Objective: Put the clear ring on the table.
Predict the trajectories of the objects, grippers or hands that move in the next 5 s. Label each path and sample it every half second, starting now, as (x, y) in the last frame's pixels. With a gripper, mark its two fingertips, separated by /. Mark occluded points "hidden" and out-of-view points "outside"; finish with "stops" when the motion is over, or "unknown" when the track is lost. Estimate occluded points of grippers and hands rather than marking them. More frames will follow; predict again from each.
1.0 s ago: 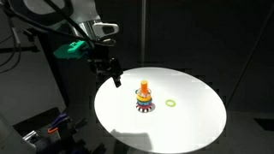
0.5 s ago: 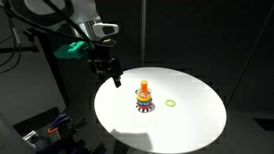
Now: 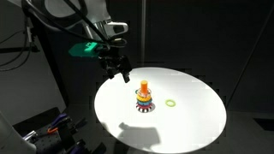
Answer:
clear ring: (144, 92) (144, 92) (144, 92) (144, 92) (144, 92) (144, 92) (144, 92) (144, 92) (145, 92) (146, 89) (147, 81)
gripper: (127, 83)/(113, 79) (138, 83)/(125, 78) (143, 86)/(131, 81) (144, 86)/(132, 81) (147, 90)/(136, 84) (143, 93)/(134, 86) (146, 96)/(137, 88) (148, 96)/(139, 89) (149, 96)/(140, 89) (151, 94)/(142, 88) (152, 87)/(143, 81)

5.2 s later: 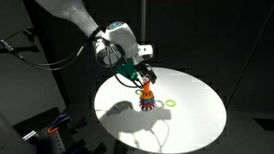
clear ring: (148, 78) (153, 74) (159, 87) (154, 104) (149, 115) (144, 125) (142, 130) (142, 132) stops
gripper: (154, 82)/(144, 77) (158, 80)/(148, 75) (163, 94)/(153, 86) (157, 111)/(148, 101) (151, 124)/(143, 112) (149, 132)/(140, 120) (147, 137)/(138, 125) (147, 138)/(137, 127) (143, 131)/(132, 120) (133, 120)/(122, 110) (128, 105)/(116, 96)

